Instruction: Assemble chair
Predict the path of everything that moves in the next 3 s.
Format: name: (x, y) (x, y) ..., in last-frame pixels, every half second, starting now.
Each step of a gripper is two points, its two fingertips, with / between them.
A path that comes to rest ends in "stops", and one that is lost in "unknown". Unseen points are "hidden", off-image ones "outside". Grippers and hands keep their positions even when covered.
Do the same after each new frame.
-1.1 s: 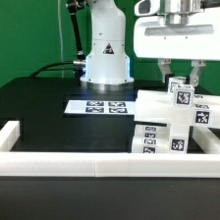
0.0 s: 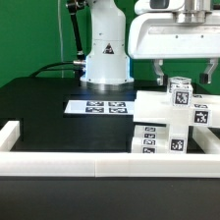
white chair assembly: (177, 119) (178, 119) (178, 119) (176, 119) (172, 118) (168, 118) (166, 118)
gripper: (168, 84)/(202, 83) (167, 84)/(196, 83) (174, 84)/(188, 83) (174, 84)/(187, 83) (172, 83)/(188, 83) (172, 83)/(188, 83) (164, 81)/(199, 83)

